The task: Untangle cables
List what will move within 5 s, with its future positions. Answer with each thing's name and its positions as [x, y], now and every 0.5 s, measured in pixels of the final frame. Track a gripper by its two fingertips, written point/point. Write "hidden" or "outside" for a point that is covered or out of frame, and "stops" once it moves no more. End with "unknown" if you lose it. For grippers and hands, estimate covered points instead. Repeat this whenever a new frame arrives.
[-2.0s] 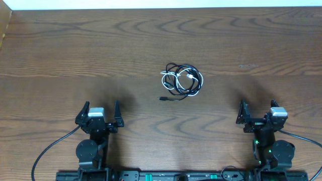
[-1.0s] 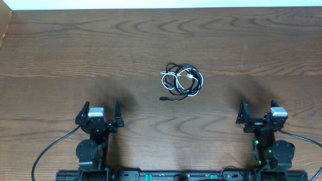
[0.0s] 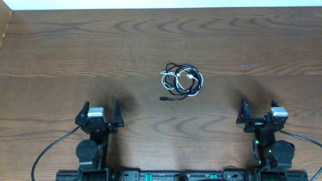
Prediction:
white cable: [183, 81] [183, 81] [183, 81] [183, 81] [183, 81] [184, 81] [185, 81] [189, 86] [189, 92] [190, 96] [190, 98]
thin black cable: [182, 83] [182, 83] [182, 83] [182, 83] [183, 83] [183, 83] [184, 83] [187, 87] [189, 94] [191, 98] [192, 99]
thick black cable: [182, 78] [182, 78] [182, 78] [182, 78] [182, 79] [183, 79] [183, 79] [186, 83] [187, 88] [189, 92] [190, 94]
robot's left gripper: [90, 102]/[117, 102] [90, 100]/[117, 100] [92, 88]/[117, 87] [97, 89]/[123, 86] [110, 61]/[133, 59] [139, 63]/[160, 65] [164, 77]/[179, 80] [179, 84]/[180, 84] [195, 79]/[196, 80] [203, 78]/[204, 78] [190, 88]/[191, 88]
robot's right gripper: [243, 100]/[270, 101] [249, 98]/[276, 102] [249, 86]/[276, 91] [246, 79]/[274, 81] [242, 75]/[269, 77] [243, 75]/[269, 76] [242, 75]/[268, 76] [234, 76]/[253, 77] [209, 81]/[221, 79] [201, 86]/[210, 86] [212, 81]/[212, 81]

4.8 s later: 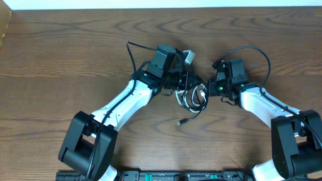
white cable: [192, 97] [187, 98] [185, 98] [184, 97] [186, 89] [191, 77] [190, 76] [188, 71] [189, 77] stops
thin black cable: [194, 99] [191, 98] [189, 98] [189, 97] [189, 92] [195, 79] [194, 76] [194, 70] [199, 78] [200, 80] [200, 81]
thick black cable: [191, 94] [187, 93] [185, 93] [184, 92] [182, 85] [188, 75] [187, 72] [187, 66] [191, 72] stops
robot's left gripper: [200, 82]/[201, 82] [179, 83]/[181, 83] [170, 86]/[179, 87] [168, 91]/[178, 91] [161, 83]/[175, 83] [164, 84]/[177, 83] [175, 82]/[188, 81] [179, 86]/[191, 86] [174, 77]/[187, 77] [173, 83]/[186, 82] [179, 75]/[184, 75]
robot's right gripper: [207, 85]/[207, 85] [207, 82]/[211, 82] [199, 84]/[205, 83] [200, 83]/[203, 83] [206, 81]/[206, 81] [208, 65]/[208, 65] [197, 65]/[197, 65] [207, 58]/[207, 58] [221, 86]/[221, 86] stops

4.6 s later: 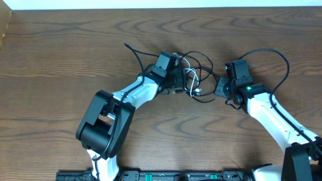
white cable: [189, 78] [188, 79] [166, 82] [166, 77] [184, 68] [190, 75] [183, 64] [175, 64] [178, 67] [180, 72] [187, 71]
thin black cable: [200, 80] [200, 81] [175, 87] [173, 84] [188, 77] [207, 82] [230, 74] [230, 77] [238, 72] [257, 59] [268, 78]
thick black cable: [192, 73] [191, 75] [170, 79] [169, 73] [183, 63] [179, 78] [171, 75] [170, 84] [168, 85] [157, 86] [162, 86]
robot's left gripper: [175, 79]/[188, 79] [179, 78]/[180, 78] [156, 78]/[157, 78] [171, 57]/[172, 57] [182, 52]/[183, 52] [153, 75]/[154, 75] [120, 68]/[121, 68] [134, 70]/[135, 69] [111, 77]/[112, 77] [99, 82]/[100, 81] [108, 79]/[108, 79]
robot's right gripper: [222, 87]/[222, 87] [223, 87]/[223, 87] [252, 84]/[252, 84] [214, 77]/[221, 77] [201, 80]/[201, 80] [228, 80]/[228, 80] [259, 70]/[259, 70] [255, 74]/[255, 74] [275, 61]/[275, 61] outside outside

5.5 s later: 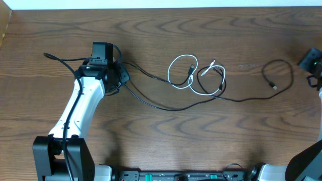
white cable: [195, 75] [195, 75] [195, 75] [197, 73] [200, 68] [203, 64] stops
thin black cable: [253, 84] [249, 85] [246, 84] [246, 81] [250, 75] [254, 69] [256, 73] [256, 84] [258, 84] stops
robot's right gripper: [306, 56]/[319, 63] [239, 71]/[248, 68] [214, 99]/[224, 92] [218, 103]/[227, 96] [222, 100]/[222, 100] [230, 80]/[230, 80] [307, 42]/[307, 42] [310, 50]/[314, 51] [270, 73]/[277, 77] [261, 70]/[266, 77] [272, 64]/[279, 72]

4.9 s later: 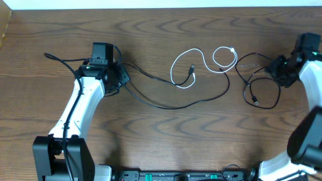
white cable: [205, 64] [205, 64] [205, 64] [205, 64] [205, 64] [205, 64] [205, 64] [205, 64] [205, 64] [211, 54] [238, 39]
thin black cable: [258, 82] [261, 82] [267, 81] [307, 78] [312, 81] [312, 92] stops
robot's right gripper: [268, 69]/[275, 76] [266, 66]/[273, 73] [276, 66]/[276, 66] outside outside [313, 47]/outside [255, 57]/[270, 63] [209, 55]/[222, 55] [191, 55]/[202, 48] [207, 46]/[207, 46] [285, 3]/[285, 3]

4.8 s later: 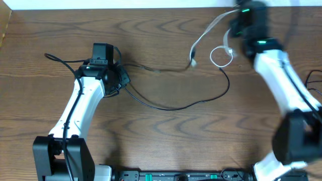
white cable: [219, 39] [268, 40] [292, 49] [310, 60] [298, 66] [290, 64] [288, 62] [288, 62] [288, 62] [288, 62] [291, 61]
thick black cable: [173, 83] [175, 81] [172, 79] [171, 78] [171, 78] [179, 77] [196, 75] [205, 73] [206, 72] [211, 69] [236, 55]
robot's left gripper: [122, 82]/[123, 81] [123, 82]/[124, 81] [123, 82]/[124, 81] [123, 82]/[124, 81] [123, 82]/[124, 81] [135, 73]/[136, 73] [164, 68]/[165, 68] [172, 54]/[173, 53] [175, 51]/[175, 50] [172, 58]/[175, 54] [141, 86]/[148, 83]
robot's right gripper: [247, 12]/[247, 12] [316, 17]/[316, 17] outside outside outside [285, 43]/[298, 50] [218, 66]/[232, 63] [187, 79]/[196, 68] [178, 82]/[182, 75] [191, 75]/[191, 75] [224, 45]/[224, 45]

